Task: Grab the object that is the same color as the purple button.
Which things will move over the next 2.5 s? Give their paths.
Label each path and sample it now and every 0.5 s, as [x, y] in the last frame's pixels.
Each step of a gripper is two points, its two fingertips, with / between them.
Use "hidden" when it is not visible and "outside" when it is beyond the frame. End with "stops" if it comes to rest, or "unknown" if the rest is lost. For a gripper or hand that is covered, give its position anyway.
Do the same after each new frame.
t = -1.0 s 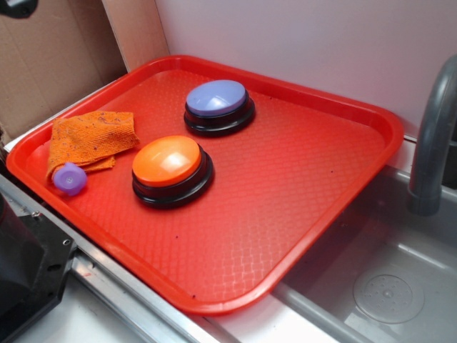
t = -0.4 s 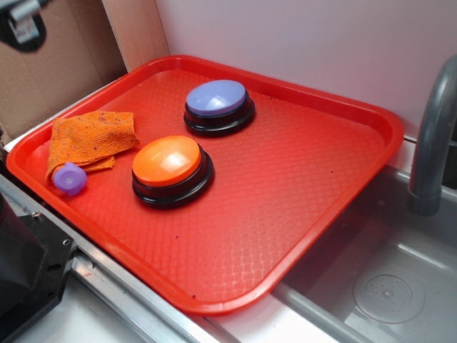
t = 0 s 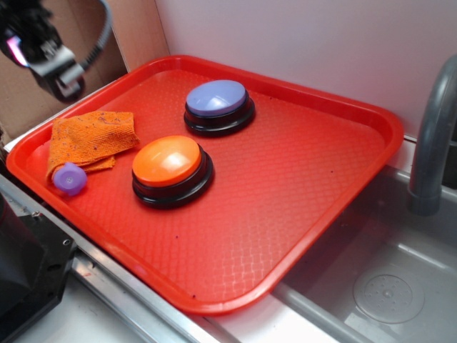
small purple bottle: [70, 179] [70, 179] [70, 179] [69, 177] [66, 161] [64, 149]
robot's right gripper: [31, 64]/[67, 89] [57, 127]/[93, 151] [53, 161]/[87, 186] [64, 177]/[95, 201] [69, 183]/[91, 198] [69, 141]/[94, 153]

